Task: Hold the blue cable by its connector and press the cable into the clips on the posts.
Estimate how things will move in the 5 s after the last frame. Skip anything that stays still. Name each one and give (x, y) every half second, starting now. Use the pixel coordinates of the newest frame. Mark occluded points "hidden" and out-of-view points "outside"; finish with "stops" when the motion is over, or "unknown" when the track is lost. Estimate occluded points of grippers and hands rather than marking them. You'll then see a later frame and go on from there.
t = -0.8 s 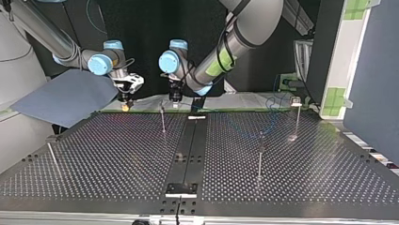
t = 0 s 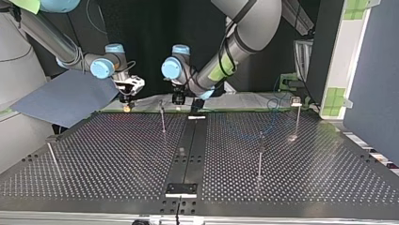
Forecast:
blue cable: (222, 121) (221, 126) (219, 129) (218, 130) (218, 130) (218, 131) (217, 126) (219, 120) stops
robot's left gripper: (178, 109) (179, 118) (176, 123) (180, 127) (181, 127) (184, 127) (182, 119) (172, 106) (170, 94) (168, 98) (168, 98)
robot's right gripper: (130, 106) (127, 108) (126, 111) (123, 116) stops

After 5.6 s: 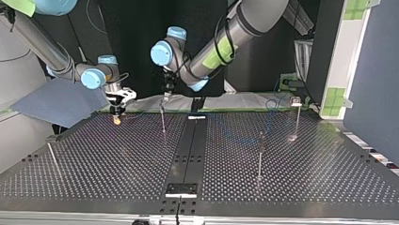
robot's left gripper: (168, 97) (170, 99) (175, 98) (183, 95) (182, 80) (198, 85) (215, 79) (225, 64) stops
robot's right gripper: (120, 118) (120, 118) (120, 118) (120, 118) (121, 118) (120, 121) (111, 127) (103, 132) stops

